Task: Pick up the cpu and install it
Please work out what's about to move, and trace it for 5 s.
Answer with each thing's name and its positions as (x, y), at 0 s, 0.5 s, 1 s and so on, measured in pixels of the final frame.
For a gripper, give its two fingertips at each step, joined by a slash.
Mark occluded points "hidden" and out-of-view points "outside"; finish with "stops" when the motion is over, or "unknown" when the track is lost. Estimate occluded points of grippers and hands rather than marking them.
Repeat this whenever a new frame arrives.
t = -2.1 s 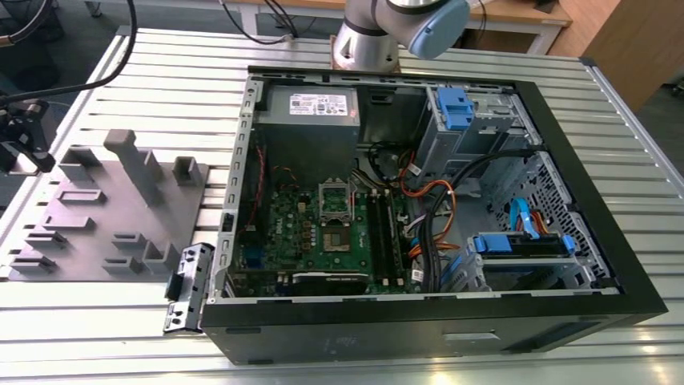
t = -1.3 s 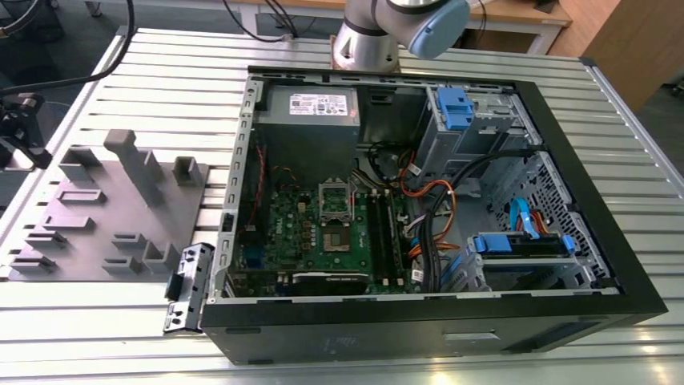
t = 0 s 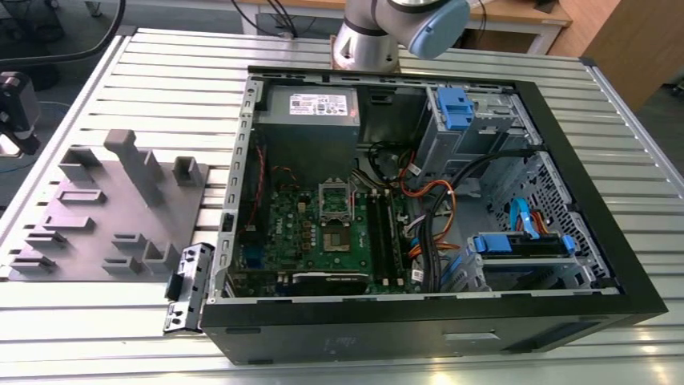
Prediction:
square silver CPU: (5, 147) (4, 145) (3, 143) (3, 142) (2, 140) (2, 140) (2, 139) (2, 138) (7, 138) (14, 138) (22, 138)
gripper: (37, 158)/(3, 158) (35, 156)/(1, 156) (35, 156)/(1, 156) (33, 153)/outside (33, 153)/outside (32, 152)/outside (30, 150)/outside (30, 150)/outside (37, 150)/(2, 150) (47, 150)/(12, 150) (55, 150)/(20, 150)

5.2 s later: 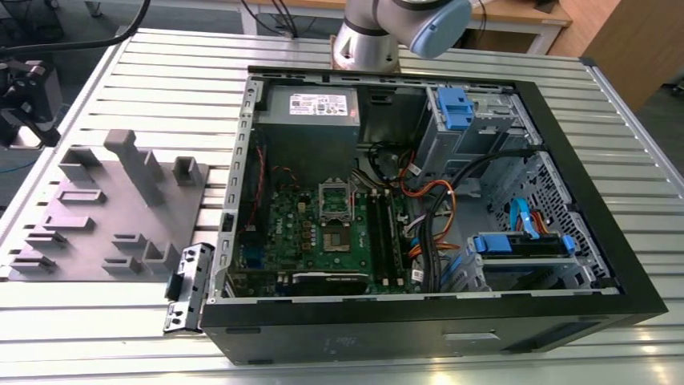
square silver CPU: (26, 138) (32, 138) (38, 139) (45, 139) (56, 139) (68, 140) (80, 140) (93, 140) (104, 140) (112, 141) (113, 140)
gripper: (57, 150)/(22, 150) (63, 150)/(28, 150) (68, 150)/(33, 150) (75, 150)/(40, 150) (84, 151)/(49, 150) (95, 151)/(60, 151) (106, 151)/(71, 151) (118, 151)/(84, 151) (129, 151)/(95, 151) (138, 151)/(104, 151) (141, 151)/(107, 151)

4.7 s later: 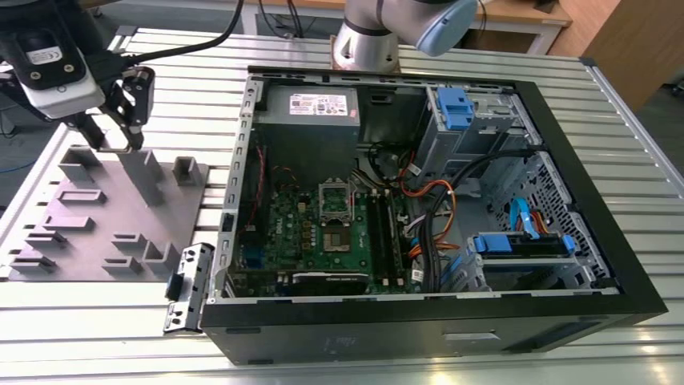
square silver CPU: (113, 141) (113, 140) (114, 138) (118, 137) (130, 137) (143, 137) (156, 138) (159, 137) (159, 134) (162, 133) (172, 134)
gripper: (140, 151)/(107, 151) (140, 150)/(106, 150) (139, 148)/(104, 147) (142, 148)/(108, 147) (153, 148)/(119, 148) (166, 148)/(133, 148) (179, 148)/(146, 148) (184, 148)/(151, 148) (182, 144)/(149, 144) (185, 143)/(151, 143) (195, 143)/(161, 143)

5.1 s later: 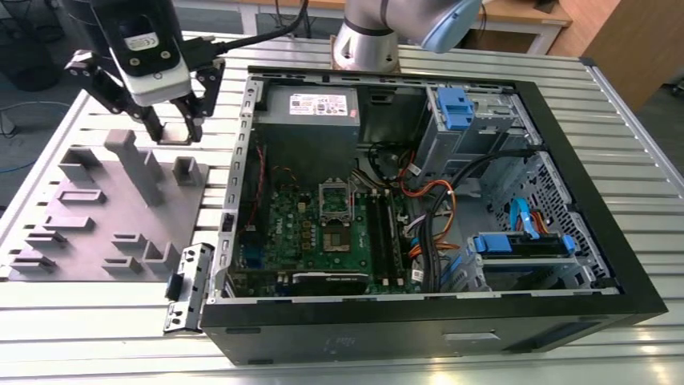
square silver CPU: (174, 134) (179, 132) (183, 131) (186, 130) (194, 130) (206, 130) (219, 130) (234, 131) (250, 132) (265, 132) (281, 133)
gripper: (197, 143)/(163, 143) (208, 143)/(174, 143) (209, 142)/(176, 141) (209, 140)/(175, 139) (215, 140)/(181, 139) (226, 140)/(193, 139) (240, 140)/(207, 140) (254, 140)/(221, 140) (268, 141)/(235, 140) (283, 141)/(250, 140) (298, 141)/(265, 140)

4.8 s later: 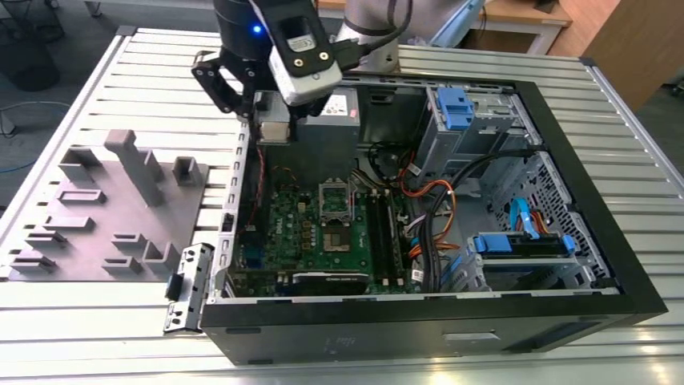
square silver CPU: (275, 133) (290, 133) (306, 133) (320, 134) (333, 135) (346, 136) (351, 140) (352, 144) (352, 151) (351, 155) (350, 159)
gripper: (292, 141)/(259, 140) (306, 141)/(274, 140) (322, 141)/(290, 141) (337, 142)/(306, 141) (353, 142)/(321, 141) (367, 142)/(336, 141) (367, 145)/(336, 145) (368, 150)/(337, 150) (368, 156)/(338, 156) (367, 161)/(337, 161) (367, 164)/(337, 164)

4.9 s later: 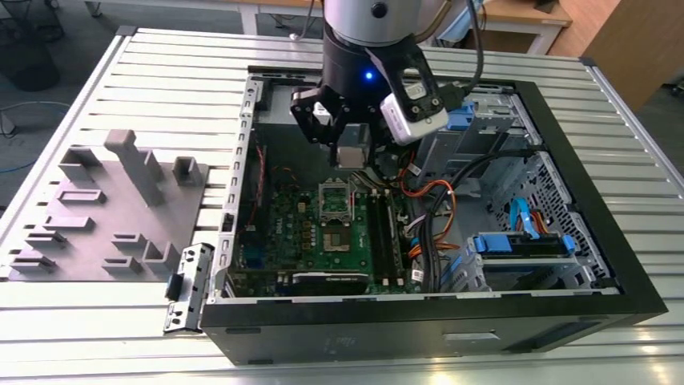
square silver CPU: (351, 158) (350, 161) (349, 165) (348, 170) (348, 171) (347, 172) (347, 174) stops
gripper: (367, 164)/(337, 164) (367, 166)/(337, 166) (366, 169)/(336, 169) (365, 174)/(336, 174) (364, 178)/(335, 178) (364, 178)/(335, 178) (364, 178)/(336, 178) (364, 180)/(336, 181) stops

